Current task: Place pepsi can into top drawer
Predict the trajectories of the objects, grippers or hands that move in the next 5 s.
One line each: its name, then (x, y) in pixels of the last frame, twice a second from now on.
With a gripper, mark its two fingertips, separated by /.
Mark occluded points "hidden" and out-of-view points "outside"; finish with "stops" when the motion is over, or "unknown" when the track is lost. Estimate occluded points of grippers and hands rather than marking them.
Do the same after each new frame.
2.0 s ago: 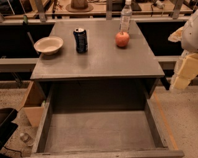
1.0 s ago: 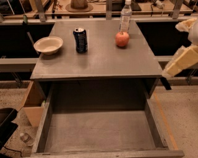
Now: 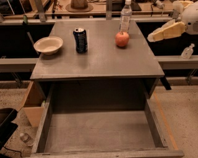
robot gripper: (149, 38)/(174, 4) (142, 38)/(165, 6) (122, 36)/(144, 10) (105, 38)/(124, 17) (94, 39)/(112, 22) (88, 39)/(106, 22) (83, 38)/(101, 23) (78, 39)/(96, 23) (72, 38)/(87, 24) (73, 35)/(79, 26) (73, 33)/(76, 26)

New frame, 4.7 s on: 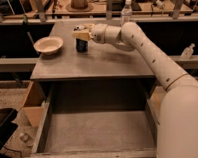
blue pepsi can: (81, 39) (81, 38) (80, 37) (80, 36) (72, 40) (64, 50) (58, 70) (69, 96) (77, 110) (73, 112) (68, 116)
robot gripper: (73, 34)/(77, 27) (72, 33)/(76, 26) (72, 32)/(76, 25) (71, 32)/(75, 23) (62, 36)/(68, 25) (53, 48)/(58, 34) (47, 70)/(50, 53) (59, 96)/(61, 79) (68, 110)/(70, 94) (64, 112)/(66, 96) (59, 117)/(61, 101)

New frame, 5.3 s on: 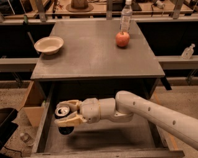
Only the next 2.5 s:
blue pepsi can: (64, 120) (67, 124) (72, 127) stops
robot gripper: (56, 122)/(58, 106) (59, 127)/(60, 111) (66, 131)/(67, 115) stops

